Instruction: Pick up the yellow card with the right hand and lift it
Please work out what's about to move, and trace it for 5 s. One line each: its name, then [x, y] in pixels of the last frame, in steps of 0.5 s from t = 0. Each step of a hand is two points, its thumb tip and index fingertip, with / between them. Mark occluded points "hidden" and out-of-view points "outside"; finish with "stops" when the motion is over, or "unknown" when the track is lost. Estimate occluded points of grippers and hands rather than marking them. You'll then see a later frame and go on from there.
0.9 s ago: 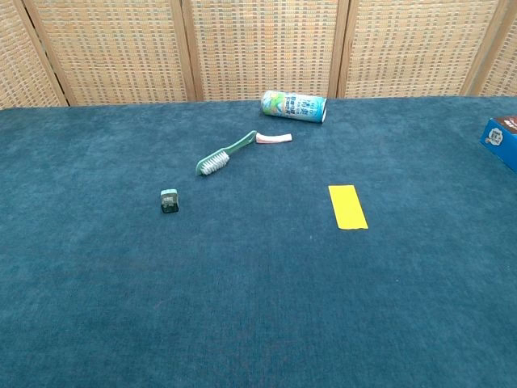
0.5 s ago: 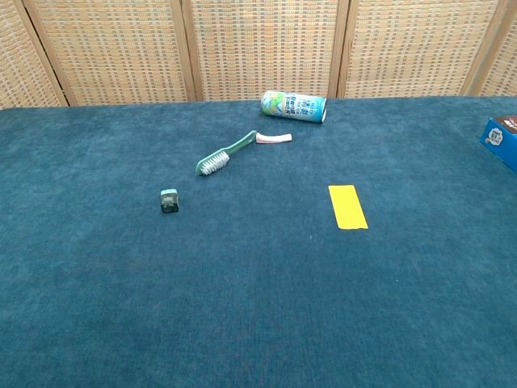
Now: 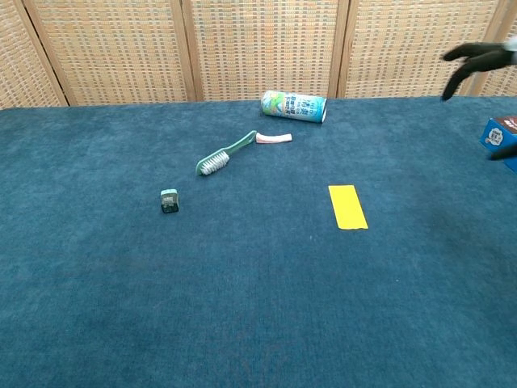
yellow card: [348, 207] [348, 207] [348, 207] [348, 207] [348, 207] [348, 207] [348, 207] [348, 207] [347, 204] [347, 203] [351, 177]
right robot hand: [490, 158]/[444, 99] [380, 194]/[353, 159] [362, 219]/[337, 187] [355, 228]/[332, 197] [352, 230]/[331, 198] [349, 214]/[327, 188] [347, 220]/[324, 195] [347, 231]/[322, 204] [343, 216]/[327, 200] [346, 216]/[343, 212] [354, 166]/[351, 162]

